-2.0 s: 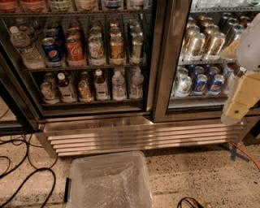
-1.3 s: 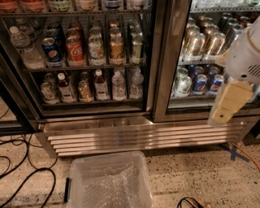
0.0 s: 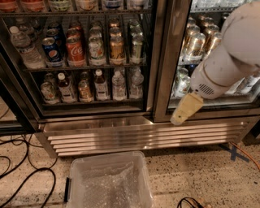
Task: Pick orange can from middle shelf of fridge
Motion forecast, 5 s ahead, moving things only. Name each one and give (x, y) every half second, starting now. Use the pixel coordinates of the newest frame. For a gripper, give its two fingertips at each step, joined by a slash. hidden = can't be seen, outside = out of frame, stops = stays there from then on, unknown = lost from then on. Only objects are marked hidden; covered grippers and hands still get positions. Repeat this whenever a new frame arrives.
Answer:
robot gripper: (174, 122)/(194, 77) (153, 113)/(174, 73) (146, 108)/(167, 71) (137, 107)/(160, 74) (126, 100)/(149, 71) (121, 96)/(144, 69) (113, 91)/(138, 66) (110, 81)/(136, 62) (107, 72)/(135, 57) (107, 69)/(135, 55) (107, 66)/(134, 54)

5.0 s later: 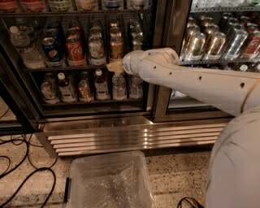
robot gripper: (107, 66)/(134, 54) (109, 62)/(135, 52) (109, 60)/(134, 50) (110, 58)/(134, 49) (110, 55)/(133, 47) (109, 52)/(131, 45) (107, 50)/(126, 45) (107, 50)/(125, 45) (108, 49)/(125, 44) stops

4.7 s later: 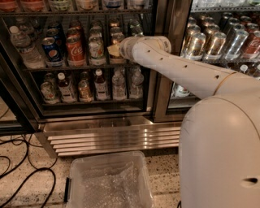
orange can: (117, 47) (118, 46) (118, 46) (118, 46) (117, 44) (116, 42) (115, 43) (116, 48) (115, 52) (111, 65) (106, 77)
robot gripper: (108, 48)/(125, 44) (108, 47)/(125, 44) (109, 47)/(126, 44) (109, 46)/(126, 43) (107, 44)/(125, 41) (106, 42)/(123, 39) (105, 41)/(123, 39) (106, 47)/(124, 44) (105, 52)/(123, 49) (102, 65)/(120, 62) (97, 75)/(116, 72)

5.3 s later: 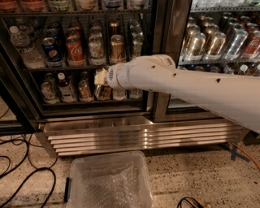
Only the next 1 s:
orange can: (104, 83) (101, 93) (98, 103)
robot gripper: (95, 80)/(114, 78) (91, 90)/(111, 88) (87, 100)/(108, 97)

